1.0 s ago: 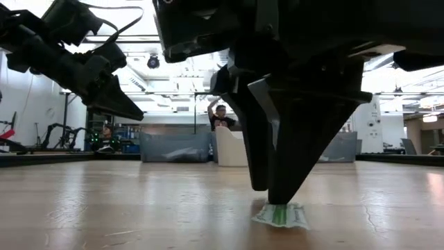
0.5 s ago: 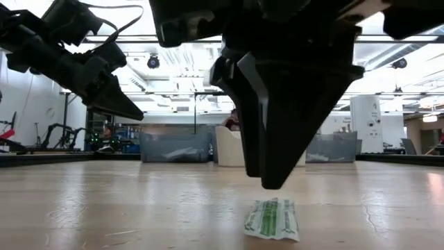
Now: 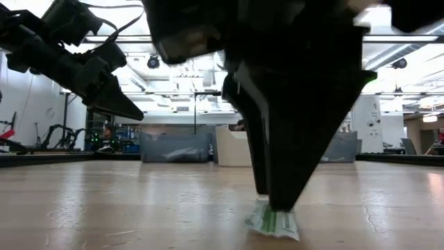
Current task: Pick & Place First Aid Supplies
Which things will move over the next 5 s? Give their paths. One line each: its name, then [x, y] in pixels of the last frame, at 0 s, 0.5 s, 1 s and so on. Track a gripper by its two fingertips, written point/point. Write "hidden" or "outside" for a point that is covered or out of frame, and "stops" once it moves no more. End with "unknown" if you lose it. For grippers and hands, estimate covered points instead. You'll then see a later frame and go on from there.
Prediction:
green and white packet: [272, 219] [260, 212] [310, 175] [255, 65] [275, 85] [301, 114] hidden hidden hidden hidden hidden
robot's left gripper: [143, 112]/[143, 111] [143, 113]/[143, 110] [143, 112]/[143, 110] [144, 112]/[144, 110] [146, 92]/[142, 86] [123, 51]/[118, 43] [104, 46]/[98, 38] [102, 52]/[97, 45] [102, 54]/[96, 46] [102, 54]/[96, 46] [105, 57]/[101, 50]
robot's right gripper: [278, 202]/[265, 191] [279, 225]/[273, 216] [312, 175]/[312, 175] [257, 52]/[257, 52] [295, 71]/[295, 71] [308, 107]/[308, 107] [306, 123]/[306, 122] [301, 123]/[305, 121] [282, 58]/[284, 60] [326, 31]/[325, 35] [348, 61]/[345, 66]

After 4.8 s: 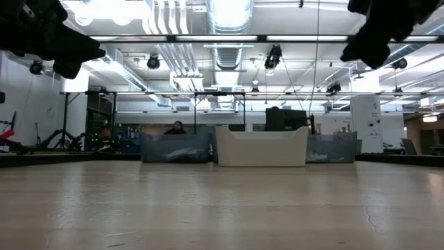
robot's left gripper: [105, 57]/[101, 51] [110, 54]/[105, 46] [111, 68]/[105, 60] [108, 72]/[102, 65] [107, 76]/[101, 71] stops
robot's right gripper: [342, 52]/[340, 58] [349, 45]/[347, 52] [355, 38]/[353, 43] [358, 64]/[356, 70] [363, 83]/[361, 87] stops

